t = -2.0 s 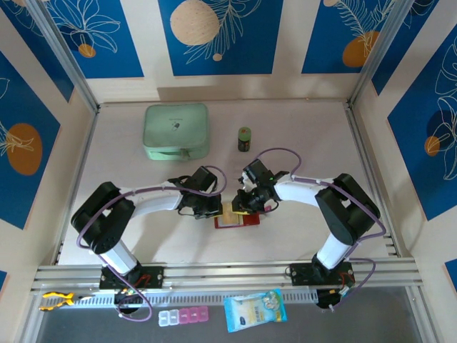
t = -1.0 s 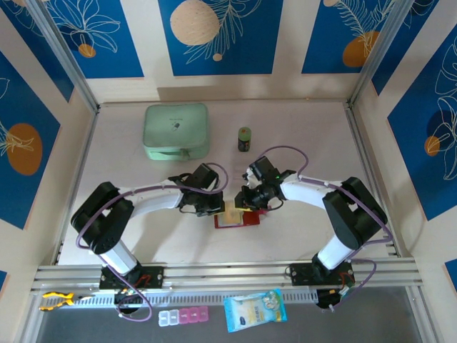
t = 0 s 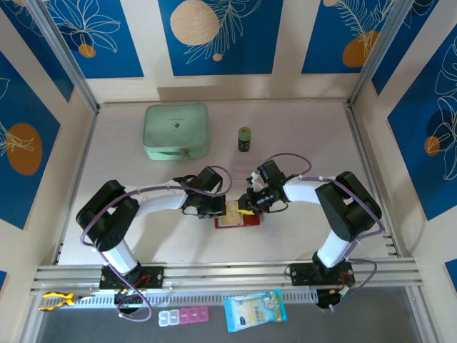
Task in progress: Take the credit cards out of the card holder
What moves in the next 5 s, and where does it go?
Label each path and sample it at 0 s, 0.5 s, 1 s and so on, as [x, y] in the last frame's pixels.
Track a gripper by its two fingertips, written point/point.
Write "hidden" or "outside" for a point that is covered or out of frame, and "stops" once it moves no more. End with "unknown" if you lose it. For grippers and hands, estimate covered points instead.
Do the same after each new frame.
gold credit card: [231, 212] [231, 212] [235, 211] [243, 210] [244, 209] [243, 209] [244, 209] [245, 208] [246, 194] [246, 179] [249, 166]
robot's left gripper: [223, 215]/[223, 215] [224, 215]/[224, 215] [224, 214]/[224, 214] [224, 214]/[224, 214] [224, 214]/[224, 214] [225, 214]/[225, 214] [225, 214]/[225, 214] [225, 214]/[225, 214] [223, 210]/[224, 210] [216, 209]/[217, 209] [211, 205]/[212, 205]
robot's right gripper: [238, 209]/[241, 210] [237, 209]/[239, 210] [240, 208]/[241, 208] [249, 206]/[250, 206] [247, 205]/[248, 205] [244, 206]/[246, 207] [246, 209]/[247, 209] [248, 207]/[248, 207] [252, 199]/[252, 199] [253, 181]/[253, 181] [254, 164]/[254, 164]

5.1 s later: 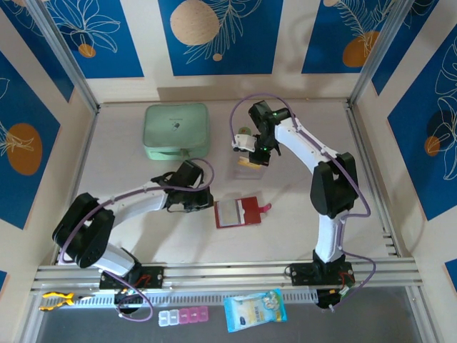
robot's left gripper: [210, 204]/[211, 204] [209, 202]/[210, 201] [207, 204]/[208, 204] [207, 204]/[207, 204] [207, 204]/[207, 204] [207, 204]/[207, 204] [207, 204]/[208, 204] [211, 207]/[212, 207] [218, 211]/[219, 211] stops
robot's right gripper: [254, 162]/[254, 162] [255, 161]/[255, 161] [253, 166]/[253, 166] [252, 168]/[252, 165] [251, 156]/[251, 156] [248, 162]/[248, 162] [248, 163]/[248, 162] [242, 160]/[243, 160] [245, 187]/[245, 187] [231, 197]/[236, 198] [230, 203]/[234, 205]

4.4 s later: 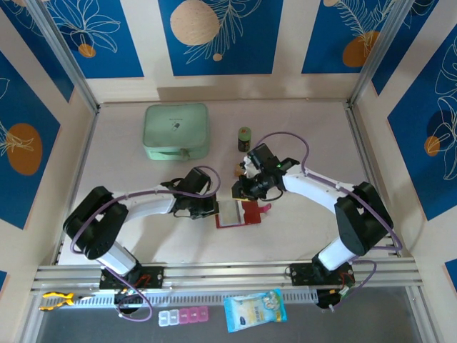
robot's left gripper: [217, 212]/[217, 212] [216, 213]/[216, 213] [216, 213]/[216, 213] [216, 214]/[216, 214] [216, 213]/[216, 213] [215, 213]/[215, 213] [218, 208]/[219, 208] [224, 211]/[229, 209] [227, 211]/[231, 209] [231, 207]/[236, 205] [240, 206]/[248, 203]
robot's right gripper: [234, 196]/[238, 197] [229, 202]/[233, 203] [230, 208]/[234, 209] [231, 211]/[235, 211] [232, 211]/[236, 212] [235, 211]/[239, 212] [237, 212]/[239, 212] [238, 212]/[239, 212] [238, 211]/[240, 212] [243, 205]/[245, 206] [252, 196]/[255, 197]

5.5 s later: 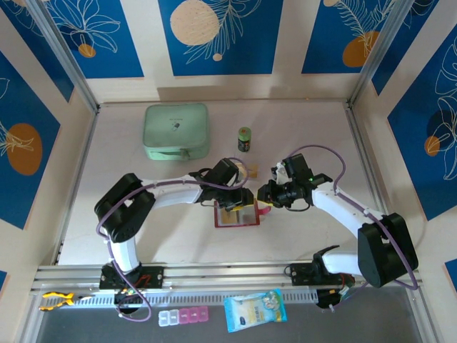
robot's left gripper: [243, 207]/[252, 204] [236, 208]/[242, 206] [224, 210]/[226, 210] [220, 213]/[221, 212] [221, 212]/[221, 212] [219, 213]/[219, 213] [219, 213]/[219, 213] [219, 213]/[219, 213] [219, 213]/[219, 213] [219, 213]/[219, 213] [226, 211]/[226, 211]
robot's right gripper: [258, 199]/[262, 201] [253, 203]/[255, 204] [242, 210]/[243, 210] [242, 213]/[243, 214] [240, 210]/[242, 210] [235, 208]/[238, 209] [234, 209]/[237, 210] [234, 210]/[236, 210] [234, 209]/[238, 210] [236, 208]/[240, 209] [237, 205]/[241, 206]

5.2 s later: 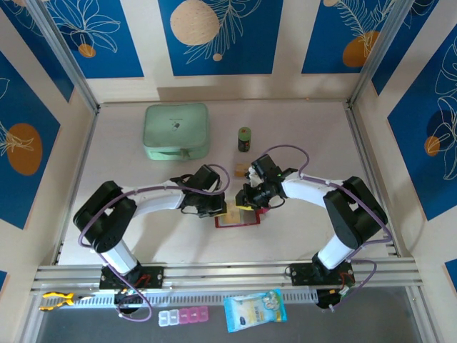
gold credit card: [231, 212] [231, 212] [231, 212] [231, 212] [231, 212] [232, 211] [238, 209] [243, 209] [242, 209] [242, 209] [243, 201]
robot's right gripper: [237, 205]/[241, 206] [237, 206]/[241, 207] [237, 209]/[241, 210] [237, 209]/[242, 211] [236, 209]/[239, 210] [237, 209]/[238, 209] [246, 207]/[246, 207] [250, 204]/[250, 204] [246, 206]/[248, 206] [245, 207]/[246, 208] [246, 200]/[246, 200]

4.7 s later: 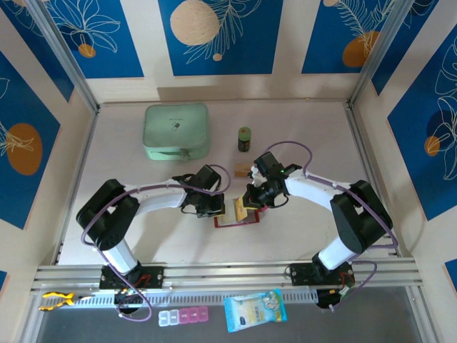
gold credit card: [241, 209] [244, 196] [248, 186] [248, 173] [248, 165] [249, 164] [249, 162] [251, 162] [249, 172] [247, 177] [247, 178]
robot's left gripper: [222, 214]/[222, 214] [222, 211]/[223, 211] [219, 207]/[221, 206] [213, 209]/[214, 208] [210, 206]/[212, 205] stops
robot's right gripper: [245, 206]/[245, 206] [248, 195]/[248, 195] [253, 186]/[253, 186] [253, 169]/[253, 169] [252, 163]/[252, 163] [252, 161]/[252, 161] [252, 159]/[252, 159] [253, 160]/[253, 160] [252, 171]/[252, 171] [249, 177]/[249, 176] [248, 167]/[248, 163]

